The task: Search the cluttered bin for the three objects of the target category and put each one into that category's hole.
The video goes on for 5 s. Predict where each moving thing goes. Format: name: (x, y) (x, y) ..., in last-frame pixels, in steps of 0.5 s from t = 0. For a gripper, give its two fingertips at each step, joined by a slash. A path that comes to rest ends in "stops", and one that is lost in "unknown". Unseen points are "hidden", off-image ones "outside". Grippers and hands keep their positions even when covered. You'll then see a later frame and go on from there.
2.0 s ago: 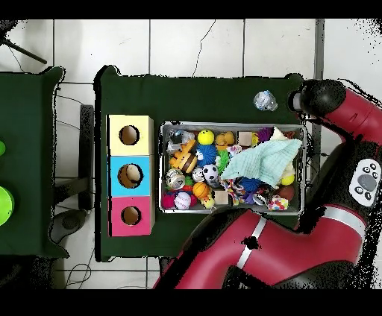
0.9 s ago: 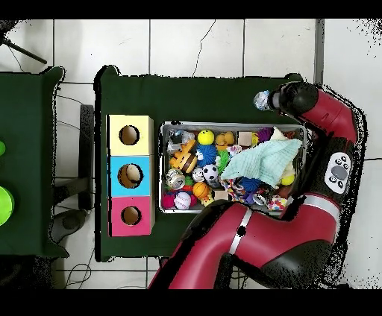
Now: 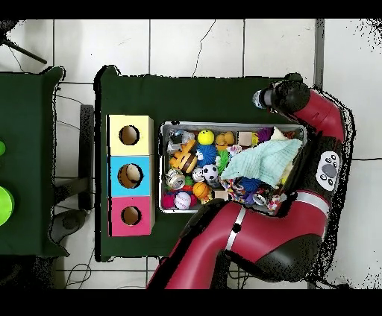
crumpled clear plastic bottle: (264, 100) (261, 98) (254, 95) (246, 97) (244, 98) (244, 98) (244, 98) (244, 98) (239, 97) (227, 96) (220, 96)
gripper: (275, 97)/(275, 97) (269, 92)/(269, 92) (262, 90)/(262, 90) (253, 97)/(253, 97) (253, 109)/(253, 109) (255, 109)/(255, 109) (262, 101)/(262, 101) (265, 103)/(265, 103) (258, 99)/(258, 99) (246, 97)/(246, 97) (230, 102)/(230, 102)

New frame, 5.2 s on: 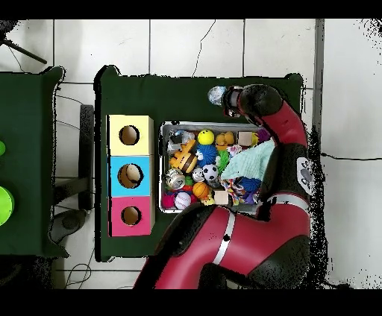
gripper: (227, 103)/(227, 103) (221, 100)/(221, 100) (234, 94)/(234, 94) (254, 91)/(254, 91) (246, 84)/(246, 84) (231, 80)/(231, 80) (230, 83)/(230, 83) (235, 94)/(235, 94) (232, 97)/(232, 97) (226, 89)/(226, 89) (220, 86)/(220, 86)

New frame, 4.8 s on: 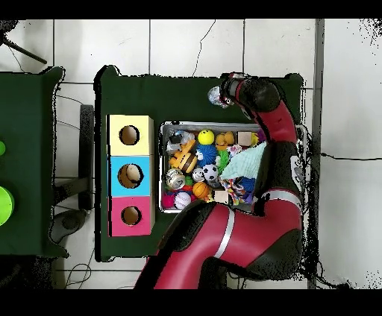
crumpled clear plastic bottle: (218, 97) (226, 95) (227, 96) (228, 99) (229, 101) (229, 101) (233, 100) (239, 98) (253, 93) (258, 91) (259, 88)
gripper: (223, 86)/(223, 86) (217, 85)/(217, 85) (216, 85)/(216, 85) (218, 93)/(218, 93) (212, 108)/(212, 108) (206, 119)/(206, 119) (209, 114)/(209, 114) (236, 102)/(236, 102) (262, 95)/(262, 95) (264, 93)/(264, 93) (266, 90)/(266, 90)

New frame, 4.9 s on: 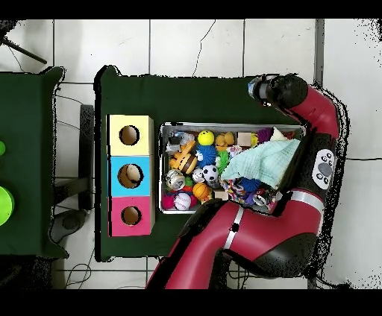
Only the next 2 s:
crumpled clear plastic bottle: (259, 88) (259, 88) (260, 85) (261, 80) (260, 79)
gripper: (266, 90)/(266, 90) (267, 89)/(267, 89) (259, 88)/(259, 88) (257, 83)/(257, 83) (243, 103)/(243, 103)

